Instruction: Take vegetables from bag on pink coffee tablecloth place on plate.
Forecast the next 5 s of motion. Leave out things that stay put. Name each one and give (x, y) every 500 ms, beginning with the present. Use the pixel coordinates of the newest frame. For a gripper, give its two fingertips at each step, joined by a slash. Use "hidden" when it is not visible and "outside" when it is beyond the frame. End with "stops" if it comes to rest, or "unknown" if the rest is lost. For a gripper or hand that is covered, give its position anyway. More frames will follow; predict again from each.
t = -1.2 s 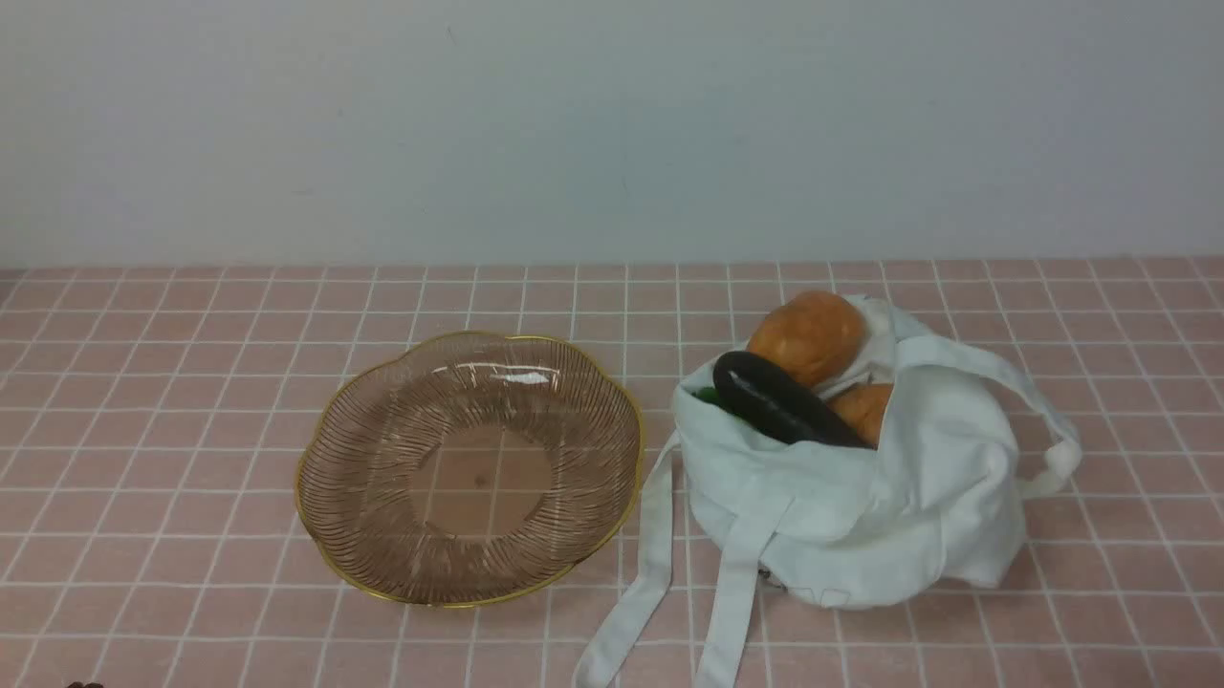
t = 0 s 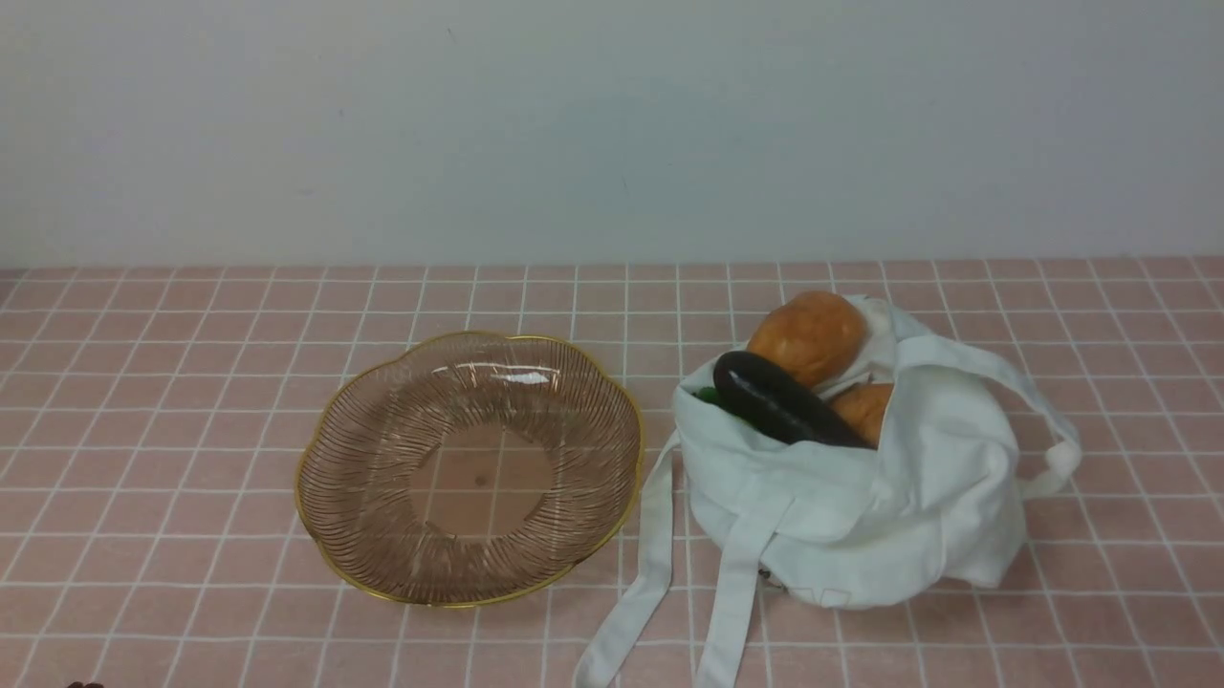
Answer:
dark purple eggplant: (796, 413) (796, 413) (796, 413) (796, 413) (796, 413) (796, 414) (814, 325) (766, 228) (591, 314) (493, 446) (493, 482)
white cloth tote bag: (857, 474) (857, 474) (857, 474) (857, 474) (857, 474) (857, 474) (861, 459) (870, 487) (874, 503) stops
brown potato: (805, 340) (805, 340) (805, 340) (805, 340) (805, 340) (808, 340) (786, 346) (793, 366) (799, 375) stops
brown potato: (870, 420) (870, 420) (870, 420) (870, 420) (870, 420) (870, 420) hidden (884, 449) stops
robot's right gripper: outside outside outside (972, 259)/(972, 259) (781, 370)/(799, 355) (741, 422)/(795, 382) (772, 340)/(815, 312) (746, 176)/(796, 151) (474, 273)/(524, 254) (448, 416)/(501, 394) (509, 321)/(555, 303)

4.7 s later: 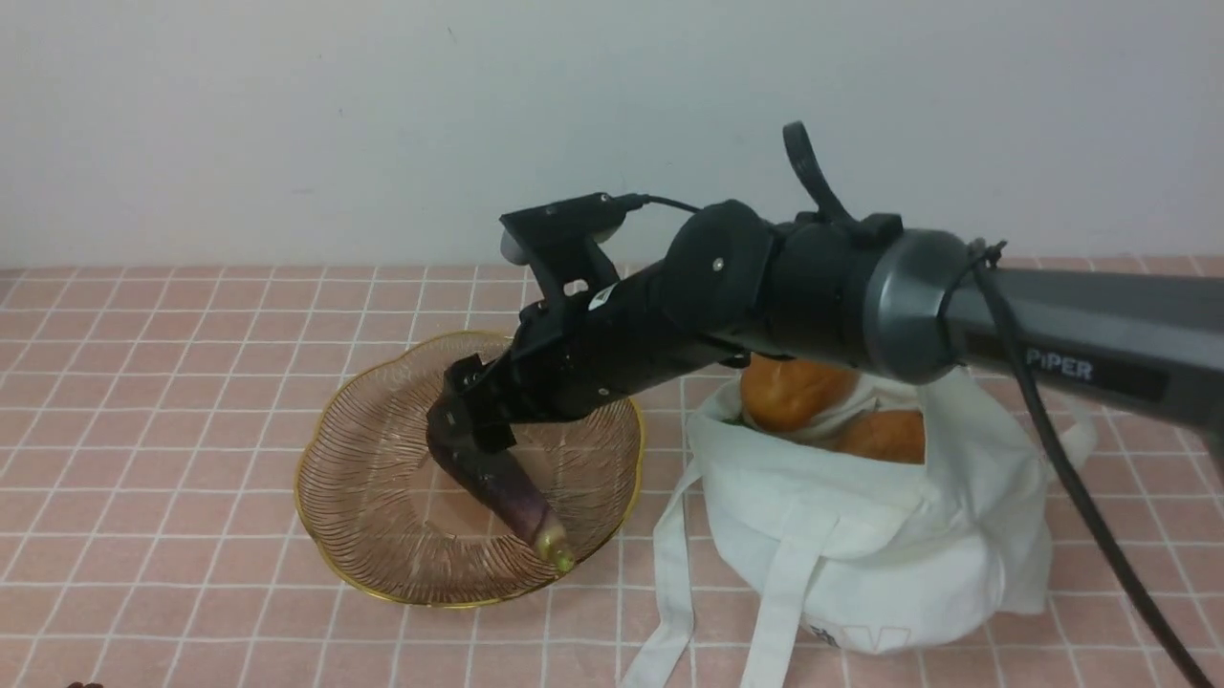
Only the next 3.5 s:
robot's right gripper: (435, 428)/(510, 395) (707, 106)/(710, 105) outside outside outside outside stops

